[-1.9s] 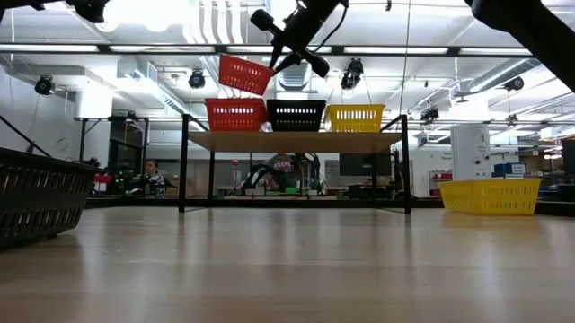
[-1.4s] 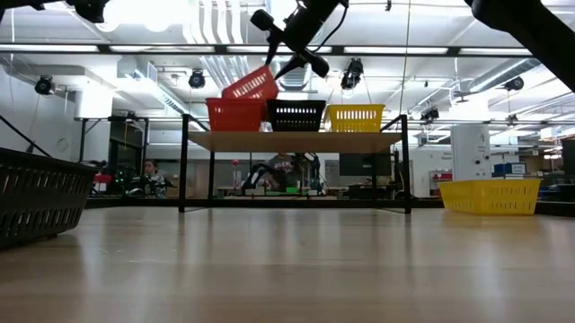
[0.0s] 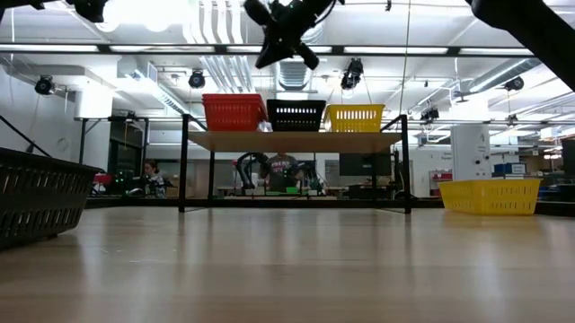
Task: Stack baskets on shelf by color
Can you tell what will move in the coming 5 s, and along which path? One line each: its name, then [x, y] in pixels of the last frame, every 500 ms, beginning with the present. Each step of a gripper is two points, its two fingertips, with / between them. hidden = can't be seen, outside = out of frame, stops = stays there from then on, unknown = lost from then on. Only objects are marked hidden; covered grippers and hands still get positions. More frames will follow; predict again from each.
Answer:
yellow plastic basket: hidden hidden hidden hidden hidden hidden hidden hidden hidden [13, 166] [61, 50]
robot's right gripper: [258, 68]/[258, 68] [208, 24]/[208, 24] [150, 43]/[150, 43] [193, 28]/[193, 28] [212, 6]/[212, 6] outside [268, 20]/[268, 20] [270, 23]/[270, 23] [270, 24]/[270, 24] outside outside

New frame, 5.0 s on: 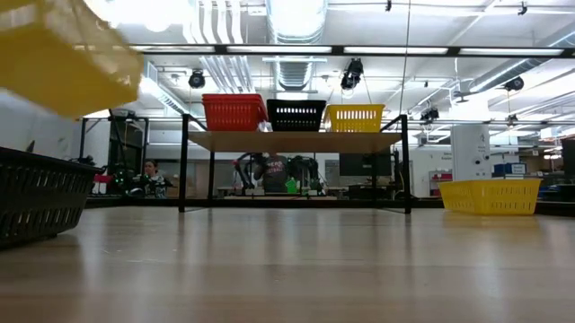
yellow plastic basket: [61, 50] [241, 0] [314, 8] [341, 42] [343, 53] [345, 64] [346, 74] [351, 86] [356, 92] stops
robot's left gripper: outside outside outside [336, 36]/[336, 36] [346, 33]/[346, 33] [339, 55]/[339, 55] [340, 60]/[341, 60] [340, 56]/[343, 57] [317, 24]/[318, 23] outside outside

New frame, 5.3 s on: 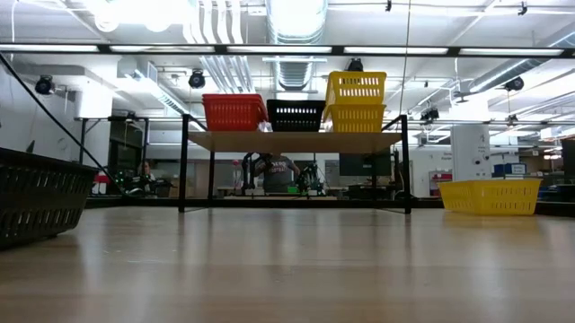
yellow plastic basket: [356, 92] [356, 92] [356, 92] [356, 92] [356, 92] [359, 91] [364, 87] [358, 94] [357, 104] [358, 114] [358, 114]
robot's right gripper: outside [363, 26]/[363, 29] [352, 56]/[351, 60] [351, 73]/[351, 76] [349, 81]/[349, 83] [349, 81]/[349, 82] [354, 74]/[354, 74] [349, 83]/[349, 83] [349, 92]/[349, 92] [358, 83]/[357, 84] [325, 24]/[324, 27]

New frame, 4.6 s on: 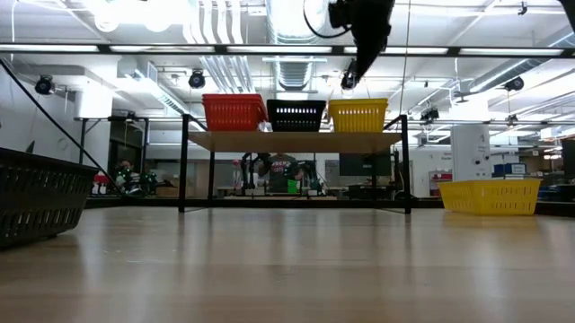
black plastic basket: [31, 197] [31, 197] [31, 197] [31, 197] [66, 200] [86, 201] [90, 201] [83, 200] [75, 163] [128, 56] [220, 11]
robot's left gripper: outside outside [59, 55]/[44, 40] outside outside [51, 145]/[36, 137] [96, 42]/[83, 31] [101, 4]/outside outside outside outside
robot's right gripper: [358, 75]/[358, 78] [319, 9]/[317, 12] outside/[271, 2] outside outside/[177, 6] outside outside outside/[19, 98] [5, 99]/[7, 100] outside outside

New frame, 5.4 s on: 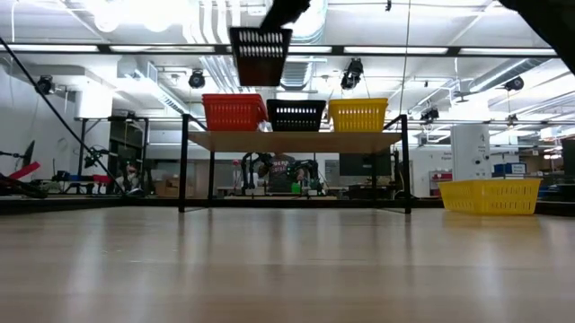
black plastic basket: [261, 56] [275, 74] [281, 84] [286, 95] [292, 106] [294, 113] stops
robot's right gripper: [263, 29]/[263, 29] [277, 50]/[277, 50] [281, 47]/[281, 47] [290, 77]/[290, 77] [292, 95]/[292, 95] [299, 93]/[299, 95] [324, 52]/[325, 58] [375, 27]/[376, 34] [443, 76]/[447, 81] [482, 156]/[479, 155] [471, 163]/[472, 158]

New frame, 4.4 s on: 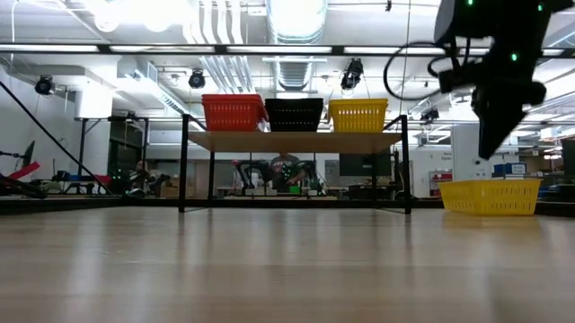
yellow plastic basket: [490, 196] [490, 196] [491, 196] [503, 189] [490, 145] [377, 30] [331, 40] [342, 78] [354, 96] [359, 101] [359, 108]
robot's right gripper: [480, 146]/[477, 145] [476, 160]/[477, 156] [471, 181]/[474, 176] [486, 190]/[486, 190] [464, 124]/[464, 124] outside [297, 0]/[297, 0] [320, 65]/[320, 65] [333, 89]/[333, 89] [338, 96]/[338, 96] [340, 94]/[340, 95]

